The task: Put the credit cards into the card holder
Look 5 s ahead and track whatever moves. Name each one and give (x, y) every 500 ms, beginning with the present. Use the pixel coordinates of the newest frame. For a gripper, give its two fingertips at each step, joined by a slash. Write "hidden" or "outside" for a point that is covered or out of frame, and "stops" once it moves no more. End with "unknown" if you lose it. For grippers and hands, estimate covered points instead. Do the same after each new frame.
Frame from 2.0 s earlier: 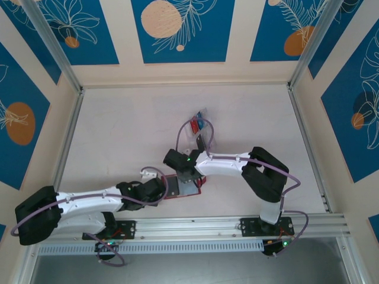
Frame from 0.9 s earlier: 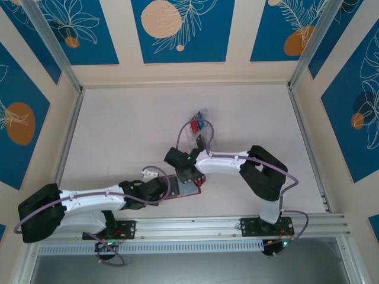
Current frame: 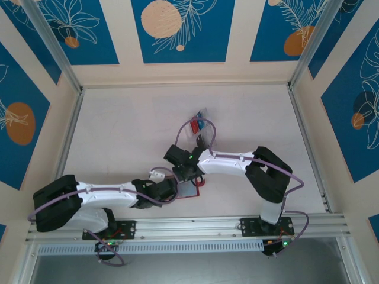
robot's left gripper: (150, 192)/(157, 194) (150, 192)/(157, 194) (149, 191)/(158, 193) (146, 193)/(156, 194) (150, 189)/(162, 192) (158, 187)/(171, 189) (162, 187)/(171, 189) stops
robot's right gripper: (183, 176)/(183, 176) (171, 177)/(176, 176) (163, 176)/(171, 176) (153, 177)/(161, 176) (165, 155)/(173, 153) (203, 136)/(211, 136) (208, 137)/(216, 137) (206, 136)/(211, 135) (206, 137)/(208, 137) (206, 135)/(207, 135) (207, 129)/(208, 129)

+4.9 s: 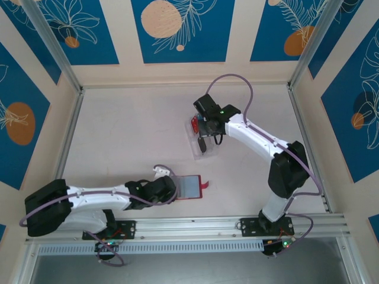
white patterned credit card: (204, 133) (200, 146) (196, 160) (192, 170) (188, 175) (187, 178) (187, 177) (187, 176) (187, 175) (186, 175) (186, 178)
robot's right gripper: (208, 129)/(209, 129) (203, 150)/(204, 150) (199, 164)/(200, 164) (192, 170)/(193, 169) (187, 174)/(188, 174) (190, 175)/(191, 175) (191, 172)/(191, 172) (189, 173)/(190, 173) (189, 170)/(189, 171) (188, 172)/(189, 172) (188, 176)/(189, 176)

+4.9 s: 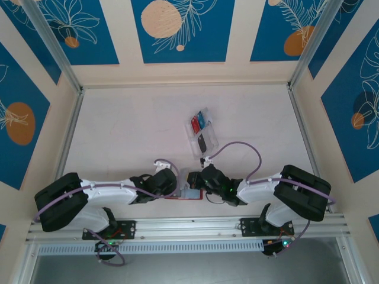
white patterned credit card: (186, 178) (186, 179) (186, 179) (185, 180) (184, 180) (185, 184) (186, 187) (186, 189) (185, 190) (184, 188) (182, 186)
robot's right gripper: (188, 175)/(189, 175) (189, 176)/(189, 176) (189, 177)/(189, 177) (190, 177)/(190, 177) (187, 177)/(188, 177) (188, 180)/(188, 180) (190, 184)/(190, 184) (189, 185)/(190, 185) (189, 188)/(189, 188) (188, 184)/(188, 184) (187, 181)/(187, 182)

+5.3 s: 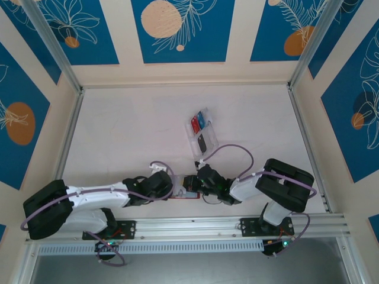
white patterned credit card: (181, 186) (179, 185) (177, 187) (175, 188) stops
robot's left gripper: (161, 186)/(170, 188) (161, 188)/(165, 189) stops
robot's right gripper: (184, 181)/(184, 181) (183, 181)/(183, 182) (181, 182)/(182, 182) (178, 183)/(179, 183) (178, 186)/(183, 187) (182, 185)/(182, 185) (182, 189)/(182, 189) (176, 190)/(176, 190) (185, 179)/(190, 179) (191, 183)/(196, 181) (190, 183)/(190, 183)

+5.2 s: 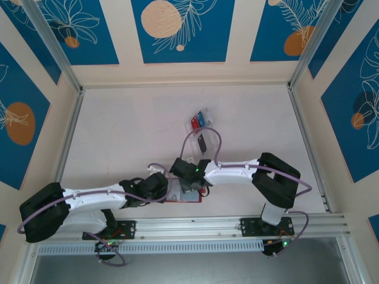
red card holder: (182, 190) (183, 190) (184, 190) (184, 190) (183, 186) (182, 183) stops
white patterned credit card: (174, 190) (173, 190) (175, 190) (175, 190) (173, 187) (173, 183) stops
robot's left gripper: (160, 189)/(164, 190) (161, 189)/(164, 190) (159, 189)/(165, 190) (155, 187)/(165, 189) (158, 186)/(169, 188) (157, 182)/(169, 184) (161, 179)/(172, 180) (165, 180)/(174, 181) stops
robot's right gripper: (190, 183)/(191, 182) (180, 182)/(180, 182) (170, 179)/(175, 178) (181, 184)/(184, 183) (179, 183)/(182, 182) (181, 177)/(183, 175) (194, 153)/(203, 151) (202, 134)/(208, 133) (201, 139)/(206, 138) (200, 139)/(204, 138) (201, 140)/(202, 139)

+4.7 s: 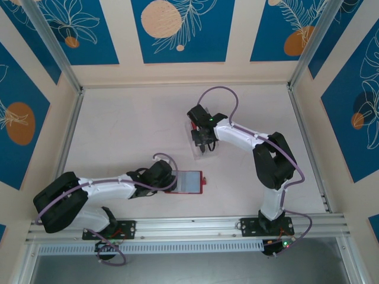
black credit card: (202, 143) (201, 143) (201, 140) (198, 160) (192, 169) (188, 172) (189, 174) (188, 173) stops
robot's right gripper: (200, 140)/(203, 139) (201, 140)/(201, 139) (200, 135)/(201, 135) (200, 155)/(201, 155) (194, 164)/(194, 164) (190, 167)/(190, 167) (192, 169)/(193, 169) (192, 169)/(193, 169) stops

